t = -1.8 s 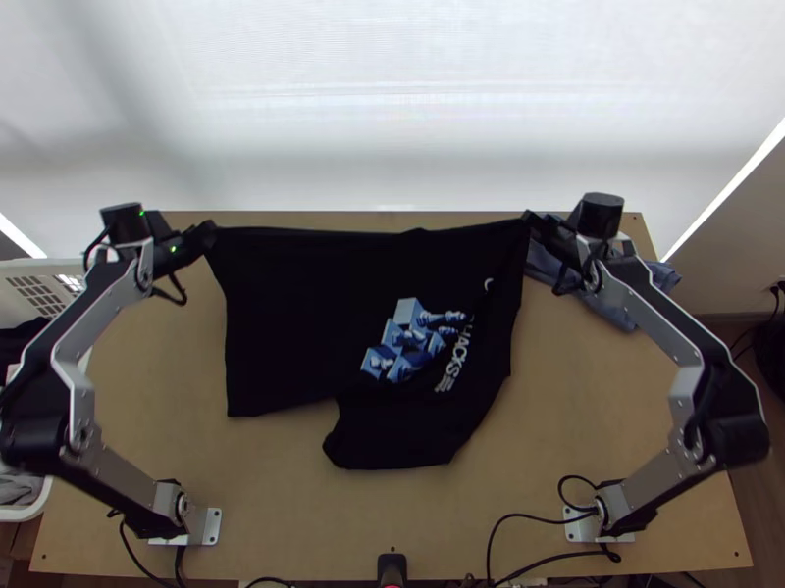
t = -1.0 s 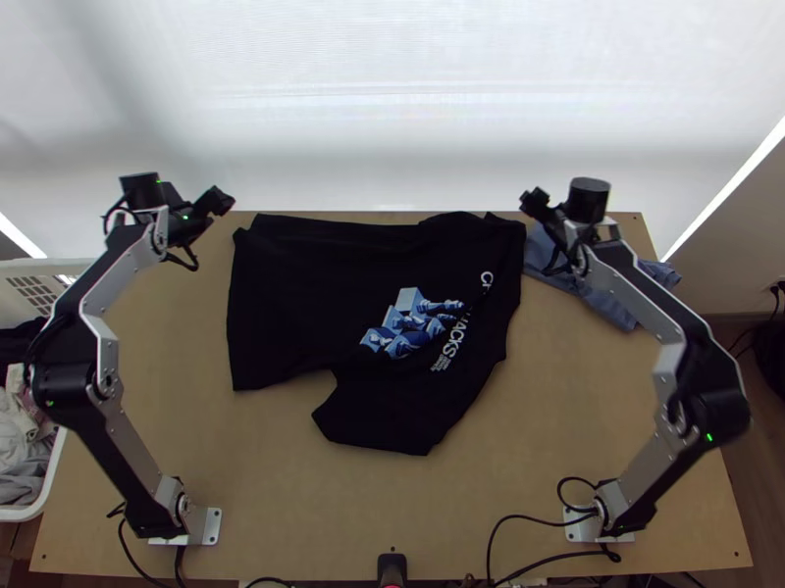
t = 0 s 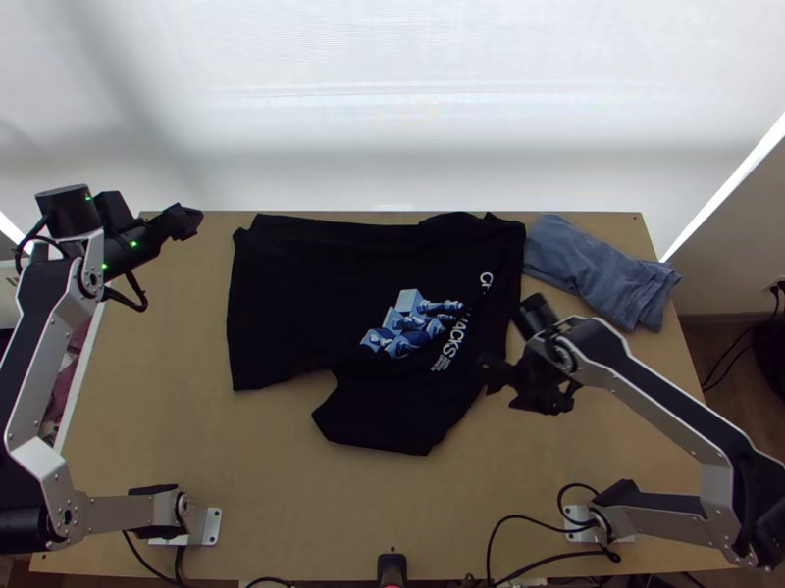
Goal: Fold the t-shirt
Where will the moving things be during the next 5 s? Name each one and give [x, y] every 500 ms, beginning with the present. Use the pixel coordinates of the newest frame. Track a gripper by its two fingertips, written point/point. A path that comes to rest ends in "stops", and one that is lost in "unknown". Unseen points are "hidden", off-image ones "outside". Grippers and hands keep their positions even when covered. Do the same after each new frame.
black t-shirt: [372, 319] [372, 319] [372, 319] [371, 311] [371, 300] [372, 298] [372, 298] [372, 298] [372, 298] [373, 294] [384, 279]
robot's left gripper: [187, 219]/[187, 219] [166, 221]/[166, 221] [160, 223]/[160, 223] [164, 238]/[164, 238] [234, 342]/[234, 342] [250, 377]/[250, 377] [262, 374]/[262, 374] [268, 387]/[268, 387] [272, 384]/[272, 384] [273, 357]/[273, 357] [199, 247]/[199, 247]
robot's right gripper: [496, 397]/[496, 397] [471, 411]/[471, 411] [455, 406]/[455, 406] [466, 336]/[466, 336] [505, 312]/[505, 312] [497, 318]/[497, 318] [497, 318]/[497, 318] [498, 321]/[498, 321] [498, 322]/[498, 322] [501, 321]/[501, 321] [515, 310]/[515, 310]

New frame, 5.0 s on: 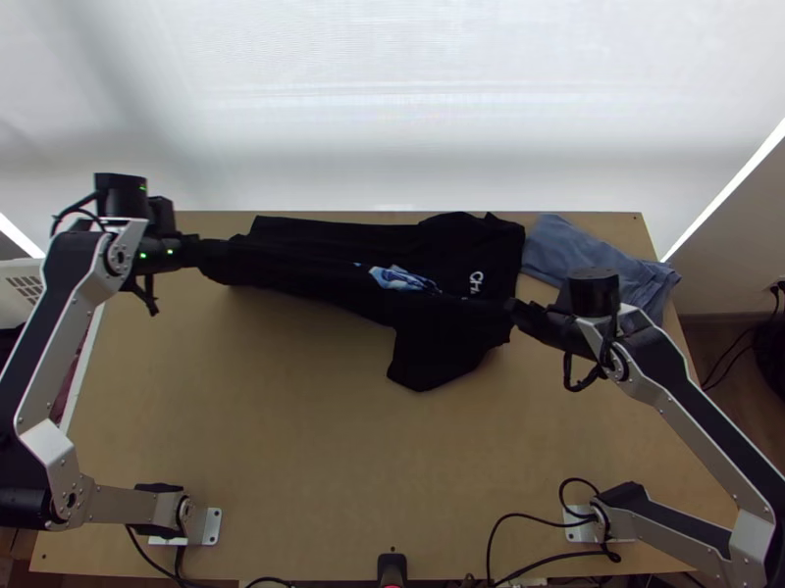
robot's left gripper: [199, 247]/[199, 247] [176, 244]/[176, 244] [194, 206]/[194, 206] [237, 193]/[237, 193] [253, 202]/[253, 202] [243, 196]/[243, 196] [228, 231]/[228, 231] [234, 244]/[234, 244] [241, 245]/[241, 245] stops
robot's right gripper: [515, 310]/[515, 310] [533, 301]/[533, 301] [530, 297]/[530, 297] [524, 293]/[524, 293] stops

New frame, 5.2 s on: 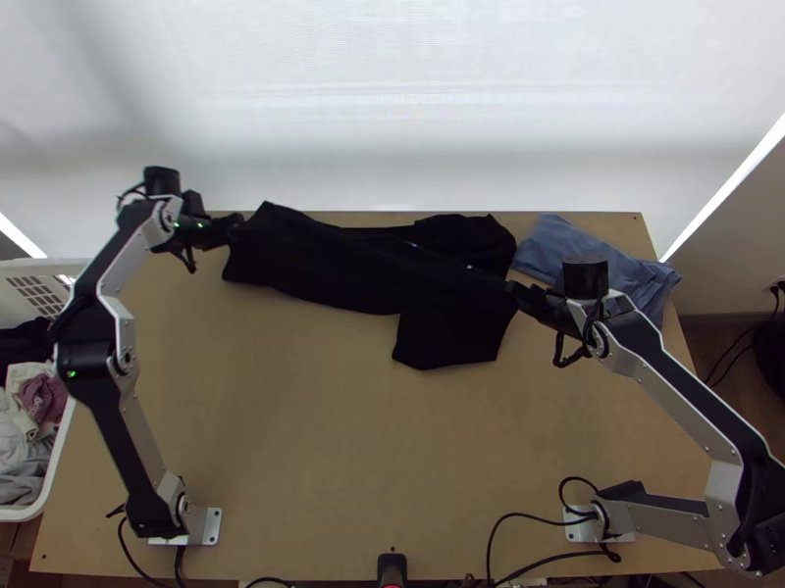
black t-shirt: [383, 274] [376, 261] [383, 276] [397, 303] stops
robot's left gripper: [235, 232]/[235, 232] [195, 184]/[195, 184] [239, 320]/[239, 320] [259, 338]/[259, 338] [247, 330]/[247, 330] [247, 336]/[247, 336] [252, 335]/[252, 335] [258, 333]/[258, 333] [258, 325]/[258, 325] [257, 326]/[257, 326] [258, 335]/[258, 335]
robot's right gripper: [519, 292]/[519, 292] [542, 259]/[542, 259] [562, 263]/[562, 263] [557, 277]/[557, 277] stops

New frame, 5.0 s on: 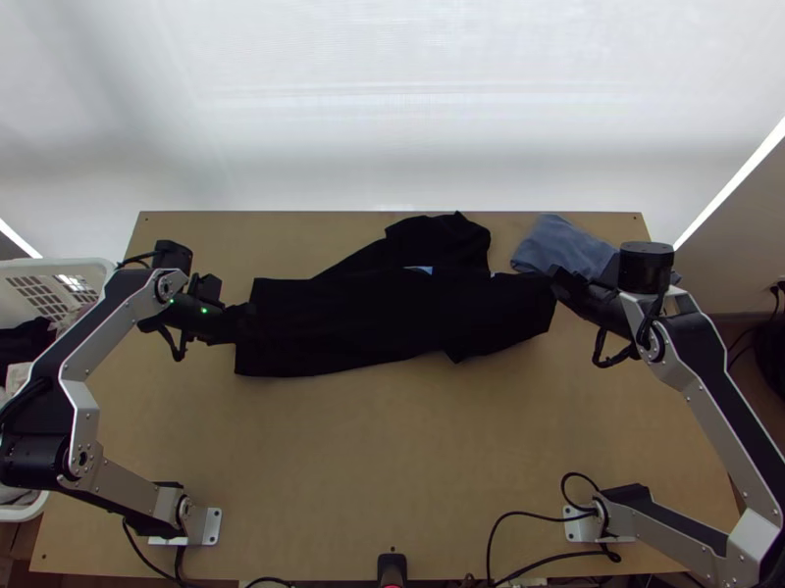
black t-shirt: [397, 303] [394, 300] [373, 268] [350, 204] [372, 181] [396, 272] [353, 394] [369, 406] [371, 392] [372, 374] [377, 363]
robot's left gripper: [258, 335]/[258, 335] [245, 319]/[245, 319] [158, 246]/[194, 224] [62, 148]/[101, 115] outside outside outside/[38, 236] [122, 289]/[154, 272] [176, 268]/[176, 268] [169, 257]/[202, 234] [194, 235]/[200, 231]
robot's right gripper: [553, 280]/[553, 280] [556, 279]/[556, 279] [575, 237]/[575, 237] [607, 112]/[607, 112] outside outside [677, 266]/[677, 266] [550, 283]/[550, 283] [530, 254]/[530, 254] [513, 236]/[513, 236] [519, 218]/[519, 218]

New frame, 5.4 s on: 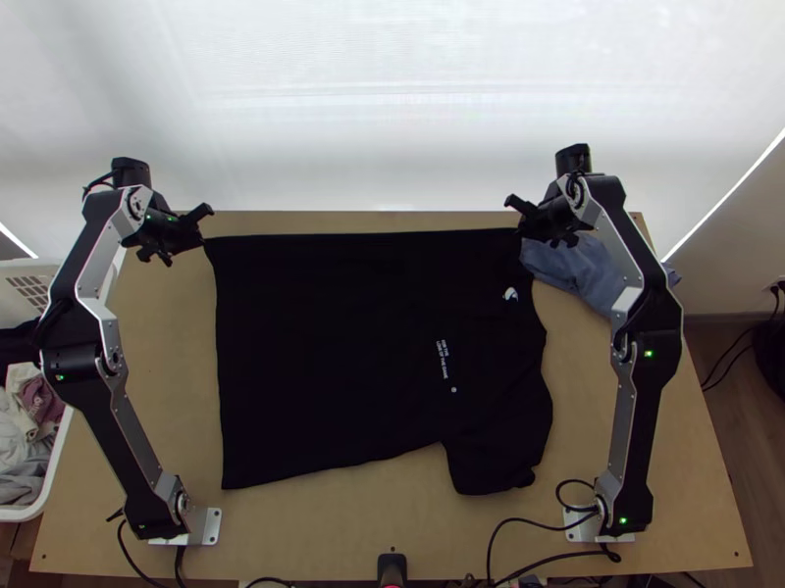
black t-shirt: [380, 354] [380, 358] [385, 369] [387, 374] stops
robot's left gripper: [189, 249]/[216, 229] [181, 252]/[214, 226] [192, 290]/[219, 268] [210, 307]/[215, 302] [221, 325]/[221, 325] [210, 323]/[210, 323] [206, 326]/[206, 326] [202, 328]/[202, 328] [215, 385]/[215, 385] [217, 455]/[217, 455] [223, 470]/[223, 470]
robot's right gripper: [518, 230]/[518, 230] [520, 250]/[520, 250] [531, 255]/[531, 255] [536, 290]/[536, 290] [542, 312]/[542, 312] [569, 343]/[569, 343] [553, 411]/[553, 411] [551, 426]/[551, 426] [545, 421]/[545, 421] [539, 419]/[539, 419] [539, 418]/[539, 418]

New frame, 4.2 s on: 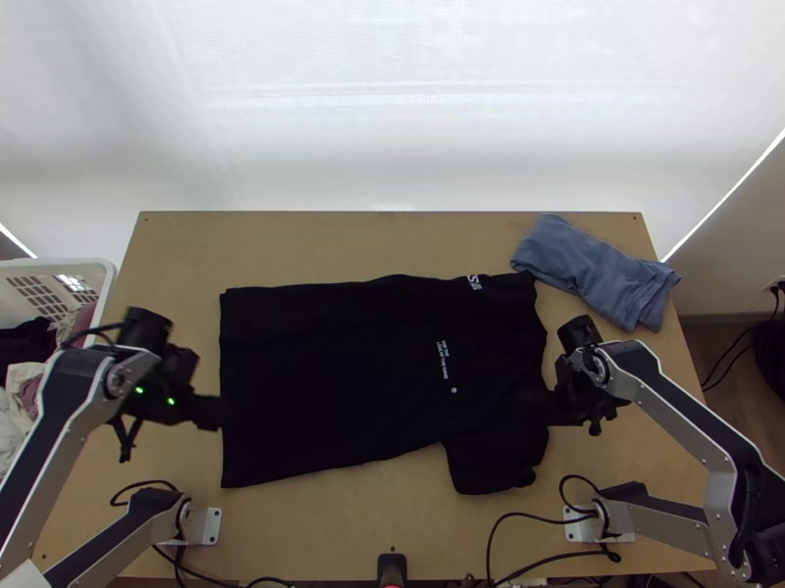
black t-shirt: [388, 376] [388, 376] [388, 376] [387, 376] [387, 375] [387, 373] [389, 365] [389, 347] [384, 333] [381, 325] [380, 321]
robot's left gripper: [216, 420]/[216, 420] [220, 462]/[220, 462] [217, 472]/[217, 472] [218, 479]/[218, 479] [228, 483]/[228, 483] [225, 475]/[225, 475] [237, 422]/[237, 422] [225, 387]/[225, 387] [215, 347]/[215, 347] [212, 310]/[212, 310] [190, 310]/[233, 301]
robot's right gripper: [541, 420]/[541, 420] [539, 419]/[539, 419] [539, 416]/[539, 416] [539, 408]/[539, 408] [541, 402]/[541, 402] [556, 397]/[556, 397] [563, 376]/[563, 376] [561, 340]/[561, 340] [543, 301]/[543, 301] [530, 268]/[530, 268] [523, 255]/[523, 255]

